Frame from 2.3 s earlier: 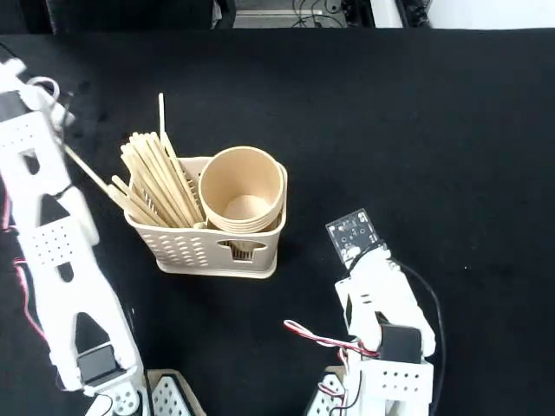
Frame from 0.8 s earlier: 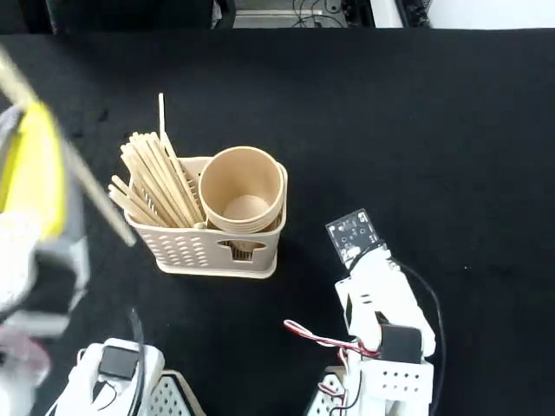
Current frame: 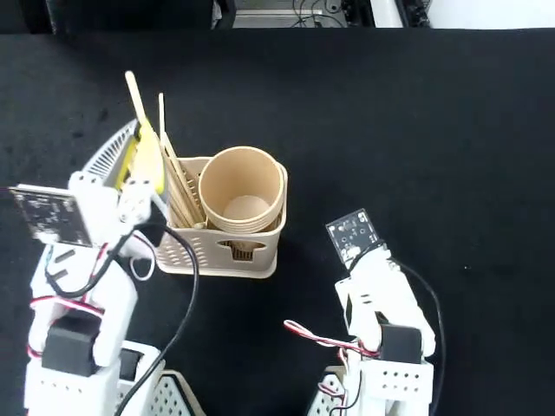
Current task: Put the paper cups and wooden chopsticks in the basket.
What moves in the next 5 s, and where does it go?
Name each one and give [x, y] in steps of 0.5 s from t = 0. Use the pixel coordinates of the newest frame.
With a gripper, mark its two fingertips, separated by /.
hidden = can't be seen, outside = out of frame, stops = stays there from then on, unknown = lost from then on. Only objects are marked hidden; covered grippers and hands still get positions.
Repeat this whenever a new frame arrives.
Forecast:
wooden chopstick: [154, 149] [156, 171] [157, 188] stops
left gripper: [136, 120]/[146, 123] [131, 157]/[157, 154] [120, 192]/[159, 183] [78, 231]/[118, 213] [54, 262]/[88, 238] [76, 253]/[101, 234] [86, 269]/[99, 262] [102, 284]/[111, 281] [105, 287]/[113, 285] stops
right gripper: [360, 283]/[369, 279] [360, 283]/[369, 279] [360, 283]/[369, 279] [360, 283]/[369, 279] [360, 283]/[369, 279] [360, 283]/[369, 279] [360, 283]/[369, 279] [347, 287]/[356, 283] [355, 287]/[364, 284] [368, 284]/[377, 284] [375, 283]/[383, 284]

